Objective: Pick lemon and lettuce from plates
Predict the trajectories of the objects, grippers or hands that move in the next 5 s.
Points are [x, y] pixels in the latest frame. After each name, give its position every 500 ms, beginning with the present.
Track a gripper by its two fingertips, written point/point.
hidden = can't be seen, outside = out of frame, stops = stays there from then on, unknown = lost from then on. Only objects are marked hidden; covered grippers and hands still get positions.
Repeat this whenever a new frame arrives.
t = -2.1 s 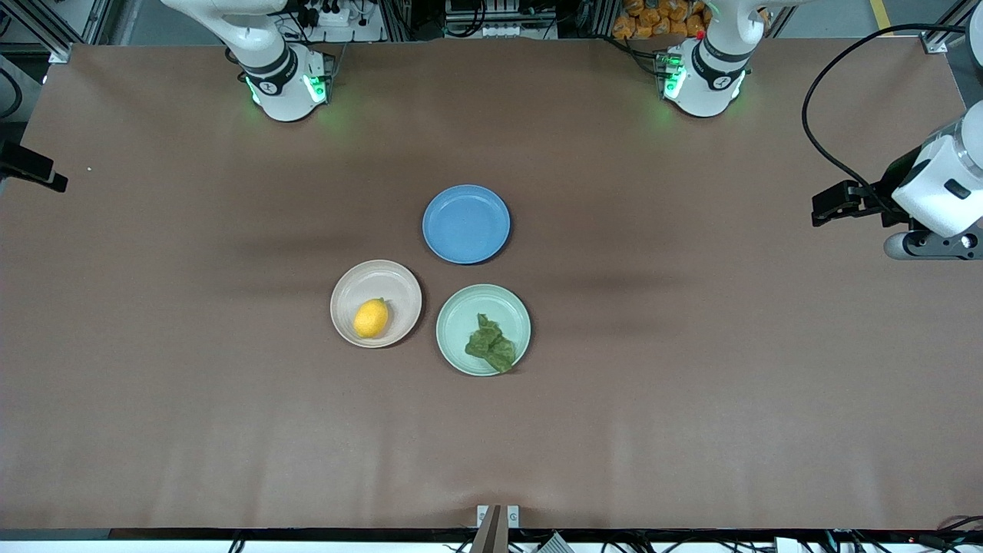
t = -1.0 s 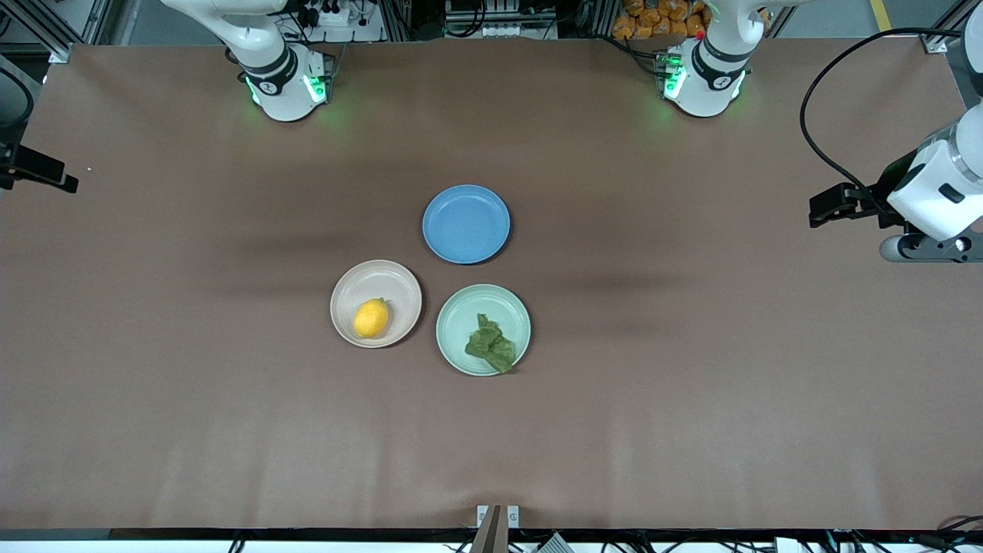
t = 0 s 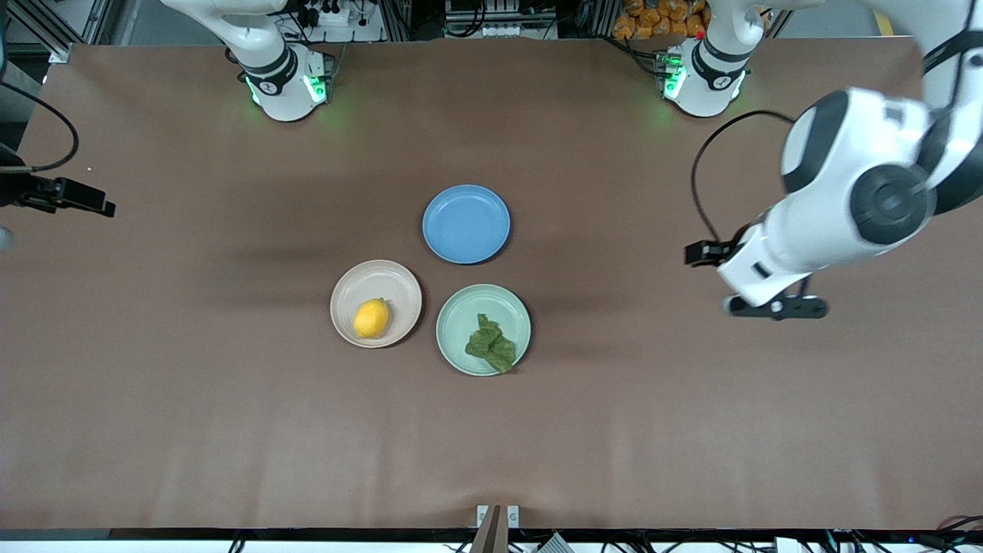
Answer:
robot's left gripper: [696, 262]/[751, 263] [627, 285]/[677, 281] [571, 305]/[615, 295] [522, 325]/[561, 308] [494, 338]/[530, 320] [489, 343]/[524, 325] [486, 349]/[519, 331] [484, 358]/[515, 339] [483, 365]/[513, 346] [484, 367]/[514, 348] [490, 365]/[503, 356]
robot's right gripper: [58, 207]/[112, 211] [98, 221]/[149, 227] [131, 227]/[180, 236] [177, 236]/[224, 248] [215, 243]/[258, 261] [264, 261]/[304, 282] [292, 274]/[330, 297] [304, 285]/[342, 307] [318, 293]/[355, 314] [336, 302]/[374, 320] [341, 310]/[379, 329]

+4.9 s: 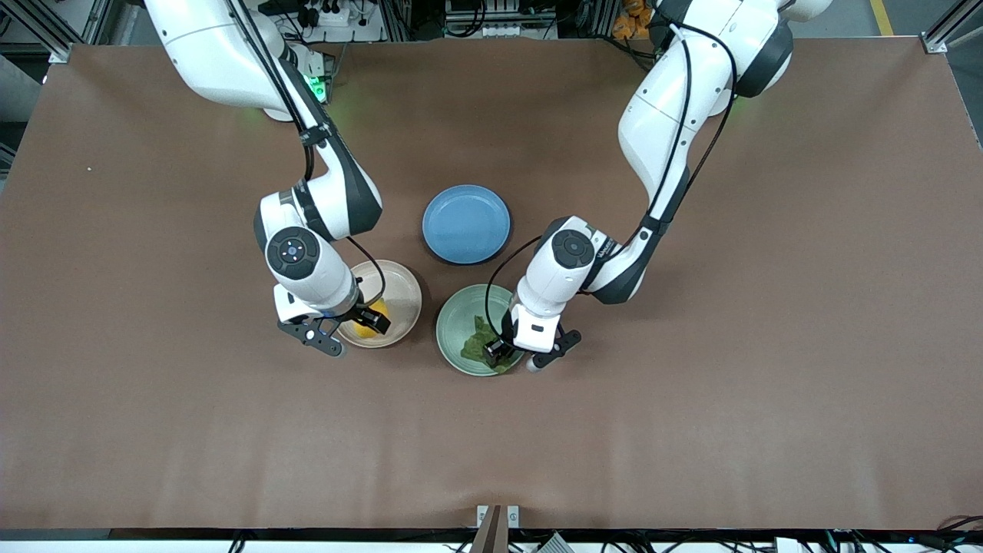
yellow lemon: [370, 318] [370, 318] [370, 318] [371, 319] [362, 325] [335, 324] [304, 320] [272, 314] [242, 305] [220, 298] [210, 295]
green lettuce leaf: [487, 346] [487, 346] [494, 343] [508, 339] [534, 334] [572, 325] [614, 317] [653, 310] [680, 309] [700, 309] [712, 310]
robot's left gripper: [489, 365]/[505, 355] [494, 362]/[498, 360] [504, 356]/[505, 356] [514, 348]/[515, 347] [546, 347]/[547, 346] [579, 341]/[580, 340] [627, 333]/[627, 333] [660, 327]/[661, 326] [690, 327]/[691, 327] [704, 328]/[705, 328] [721, 330]/[722, 330]
robot's right gripper: [341, 309]/[378, 327] [345, 314]/[382, 332] [349, 313]/[385, 331] [361, 316]/[386, 328] [352, 321]/[377, 333] [323, 322]/[350, 332] [298, 322]/[326, 331] [259, 314]/[288, 320] [229, 308]/[259, 310] [193, 299]/[222, 298] [172, 291]/[200, 288]

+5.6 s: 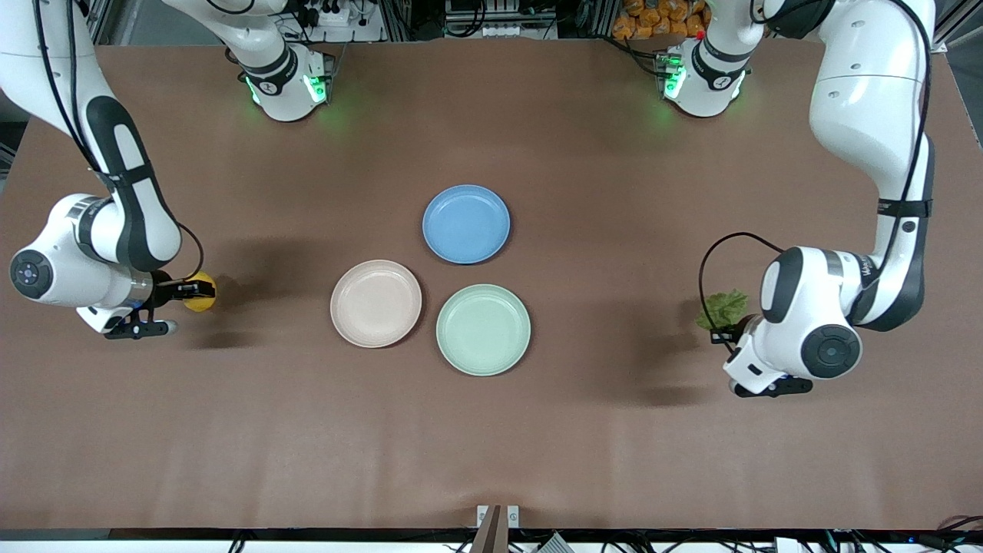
green lettuce leaf: [725, 312] [727, 313] [710, 326] stops
robot's left gripper: [730, 331]/[731, 330] [729, 331]/[736, 330] [711, 334]/[751, 331] [714, 337]/[761, 333] [754, 341]/[802, 333] [770, 338]/[821, 330] [784, 324]/[838, 316] [803, 301]/[862, 291] [820, 234]/[886, 231] [816, 205]/[884, 204] [809, 213]/[873, 211]
robot's right gripper: [184, 295]/[211, 293] [178, 296]/[212, 294] [162, 293]/[200, 292] [143, 284]/[182, 282] [113, 263]/[157, 257] [55, 251]/[108, 243] outside/[57, 239] [39, 206]/[94, 214] [27, 189]/[87, 197] [10, 185]/[77, 195] [10, 188]/[78, 197]

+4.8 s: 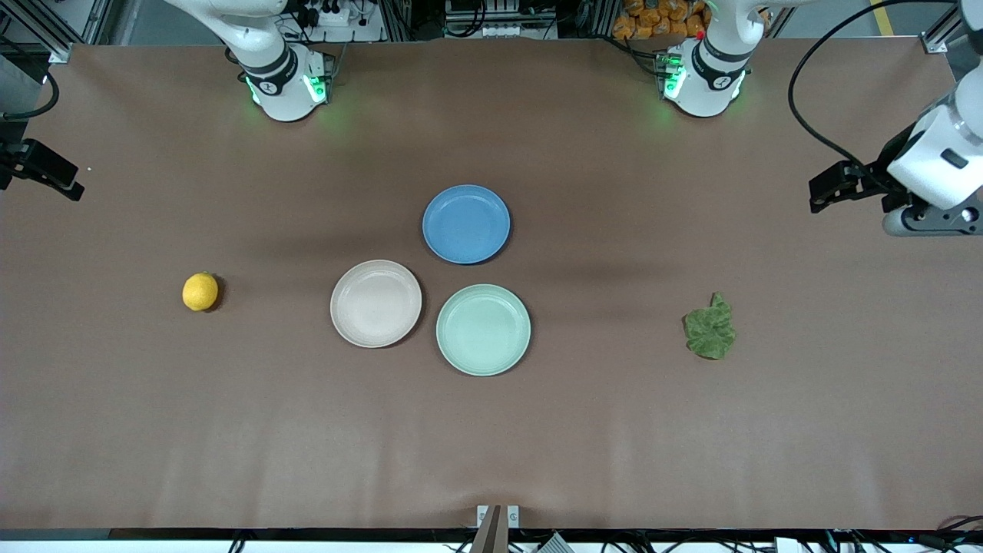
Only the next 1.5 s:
robot's right gripper: [12, 185]/[79, 195] [8, 191]/[77, 198] [10, 204]/[76, 208] [12, 205]/[78, 208]

